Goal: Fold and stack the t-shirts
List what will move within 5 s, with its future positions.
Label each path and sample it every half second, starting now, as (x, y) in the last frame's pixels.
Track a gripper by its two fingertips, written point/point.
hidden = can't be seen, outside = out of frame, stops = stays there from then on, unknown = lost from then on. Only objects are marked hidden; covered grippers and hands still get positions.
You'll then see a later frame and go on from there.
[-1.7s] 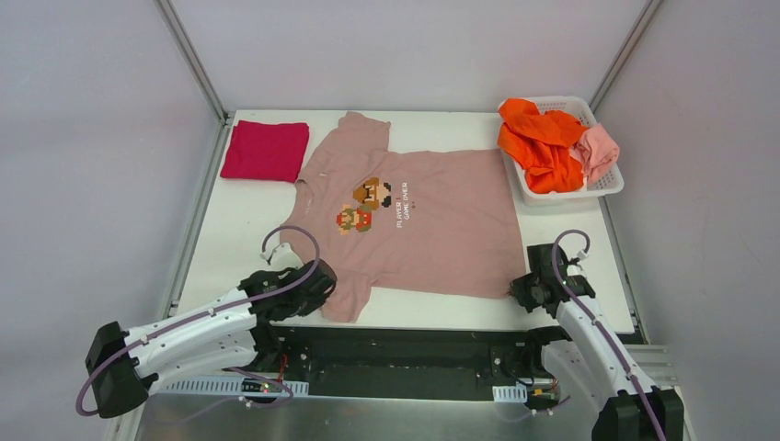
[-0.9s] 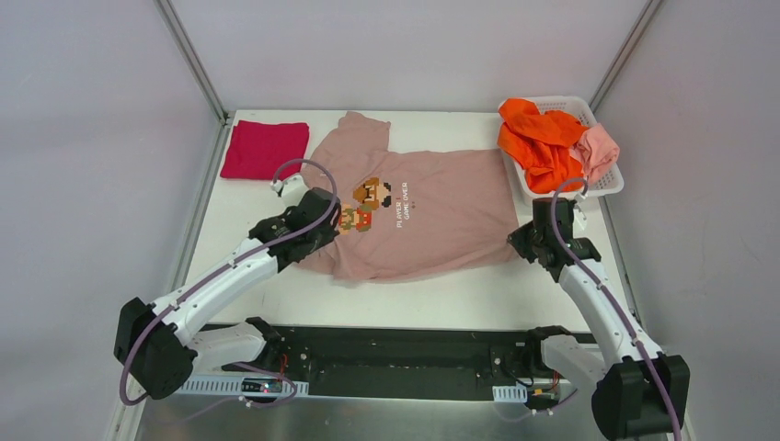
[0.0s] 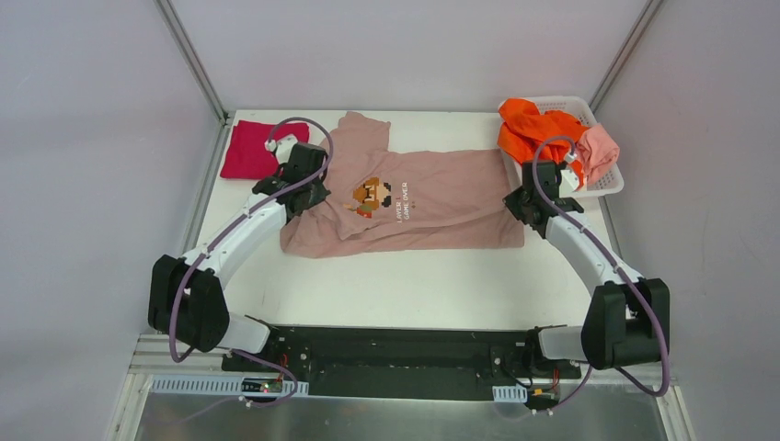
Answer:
dusty pink printed t-shirt: (401, 195) (401, 193) (401, 190) (401, 190) (401, 190) (397, 220) (395, 239) stops
robot's left gripper: (316, 193)/(316, 193) (322, 179)/(322, 178) (328, 164)/(330, 164) (312, 172)/(344, 162) (315, 217)/(343, 202) (303, 246)/(326, 224) (293, 279)/(312, 252) stops
robot's right gripper: (510, 202)/(510, 202) (507, 200)/(507, 200) (507, 197)/(508, 199) (485, 181)/(509, 204) (461, 213)/(489, 231) (468, 230)/(494, 251) (450, 262)/(484, 269) (361, 267)/(368, 238) (351, 273)/(345, 243) (344, 269)/(338, 248) (336, 251)/(336, 251)

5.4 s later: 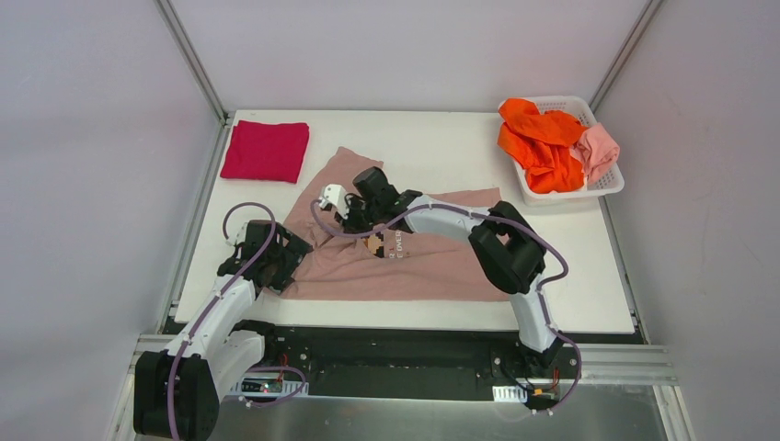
robot's left gripper: (290, 279)/(309, 250) (289, 279)/(309, 250) (289, 279)/(308, 250) (289, 279)/(308, 250) (289, 279)/(308, 250) (289, 279)/(308, 251) (283, 263)/(304, 235) (304, 178)/(335, 162) (334, 134)/(361, 130) (342, 148)/(353, 147) (344, 153)/(345, 153)
robot's right gripper: (344, 232)/(344, 232) (352, 219)/(352, 219) (349, 217)/(376, 204) (326, 240)/(344, 213) (329, 230)/(347, 204) (336, 184)/(361, 165) (411, 172)/(445, 175) (468, 199)/(502, 211) (476, 202)/(510, 214) (476, 203)/(510, 216) (473, 186)/(503, 198)

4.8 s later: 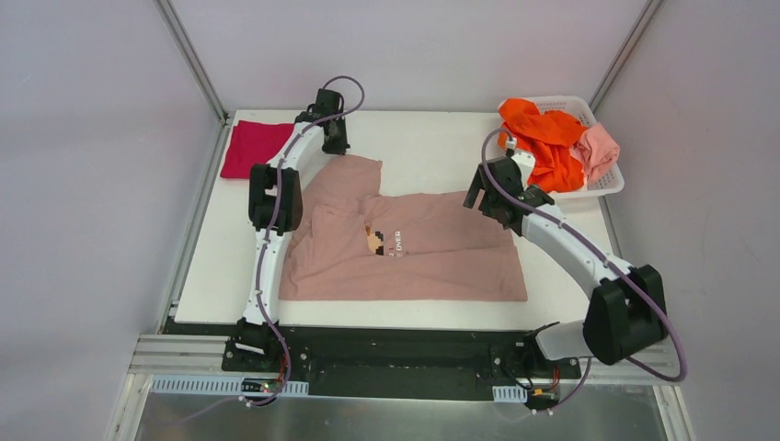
dusty pink printed t-shirt: (395, 239) (395, 239) (395, 239) (395, 240) (395, 241) (395, 247) (396, 253) (396, 257) stops
robot's left gripper: (345, 152)/(345, 152) (343, 154)/(344, 154) (344, 156)/(345, 155) (345, 154)/(345, 153) (346, 162)/(347, 162) (334, 195)/(334, 195) (318, 205)/(319, 205) (303, 218)/(303, 217) (298, 253)/(298, 252) (292, 267)/(292, 267) (286, 289)/(298, 275)
robot's right gripper: (476, 200)/(509, 212) (485, 174)/(505, 184) (489, 181)/(506, 190) (493, 188)/(499, 191) (495, 190)/(495, 190) (498, 196)/(498, 196) (505, 199)/(505, 199) (508, 206)/(508, 206) (510, 218)/(510, 218) (513, 228)/(514, 229) (506, 238)/(538, 254)

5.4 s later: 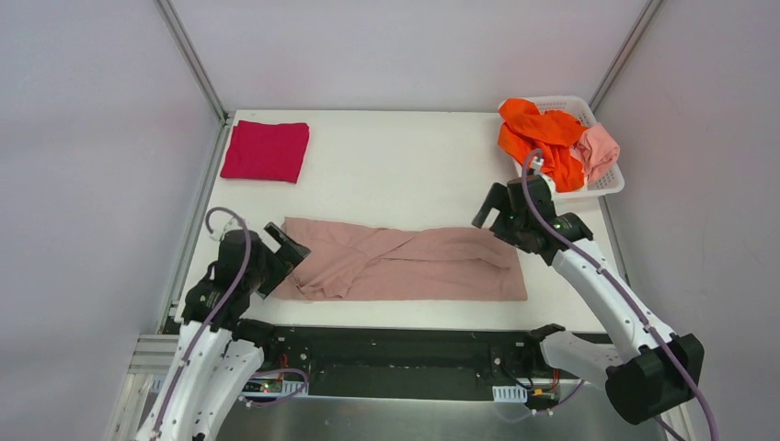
dusty pink printed t-shirt: (396, 262) (396, 262) (396, 263) (396, 263) (396, 263) (396, 263) (395, 262) (394, 261) (392, 260) (394, 250) (401, 238)
robot's left gripper: (284, 275)/(308, 250) (313, 281)/(337, 259) (286, 299)/(311, 273) (303, 256)/(330, 234) (311, 256)/(338, 236) (310, 255)/(337, 236) (310, 254)/(336, 234) (307, 251)/(333, 231) (307, 250)/(333, 230) (318, 222)/(343, 201) (375, 150)/(394, 132)
robot's right gripper: (474, 221)/(507, 237) (342, 277)/(369, 281) (366, 257)/(397, 260) (497, 229)/(523, 252) (503, 248)/(514, 263) (506, 256)/(515, 269) (508, 259)/(508, 259) (520, 246)/(520, 246) (514, 246)/(537, 266) (460, 234)/(487, 251) (430, 275)/(459, 285)

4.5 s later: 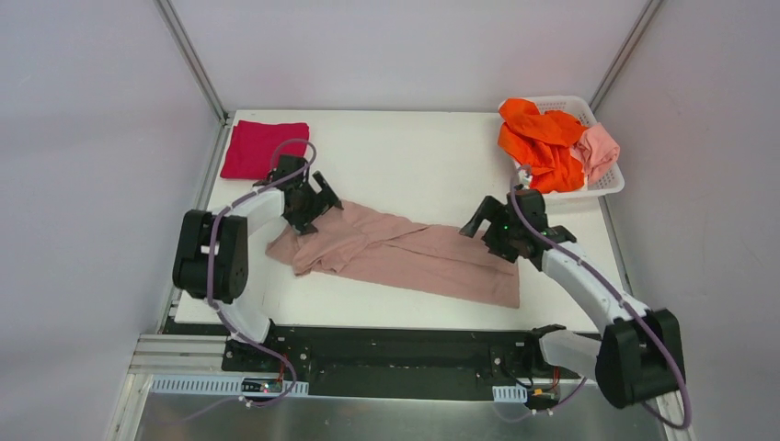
dusty pink printed t-shirt: (394, 251) (400, 238) (401, 229) (396, 236) (394, 238) (394, 238) (394, 236) (394, 217) stops
robot's left gripper: (316, 228)/(341, 207) (367, 155)/(387, 137) (408, 134)/(420, 113) (397, 127)/(409, 106) (393, 120)/(410, 102) (349, 140)/(377, 130) (311, 245)/(339, 233) (316, 254)/(343, 240) (342, 295)/(365, 285) (358, 303)/(366, 300) (359, 301)/(360, 301)
robot's right gripper: (462, 231)/(490, 248) (438, 266)/(467, 278) (367, 318)/(393, 313) (367, 344)/(392, 331) (377, 297)/(403, 287) (399, 219)/(433, 224) (381, 209)/(412, 208) (377, 184)/(407, 187) (398, 204)/(431, 209) (421, 299)/(446, 305) (429, 307)/(429, 307)

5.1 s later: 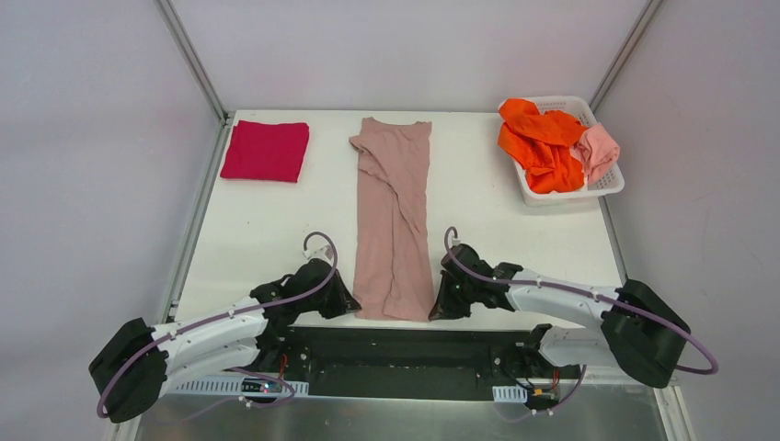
dusty pink printed t-shirt: (394, 220) (397, 226) (397, 207) (397, 196) (397, 194) (397, 193) (397, 192) (397, 192) (399, 192) (398, 196) (392, 229)
robot's left gripper: (359, 306)/(360, 306) (359, 317)/(360, 317) (360, 247)/(361, 247) (362, 206)/(363, 206) (365, 202)/(367, 201) (344, 199)/(373, 187) (327, 254)/(355, 241) (343, 255)/(365, 241) (364, 245)/(371, 240) (370, 244)/(370, 244) (366, 277)/(367, 277)
robot's right gripper: (431, 317)/(431, 317) (430, 329)/(430, 329) (427, 248)/(427, 248) (432, 210)/(432, 210) (427, 202)/(427, 202) (419, 191)/(445, 204) (383, 230)/(410, 234) (398, 244)/(425, 251) (416, 239)/(441, 249) (426, 249)/(434, 253) (424, 282)/(424, 282)

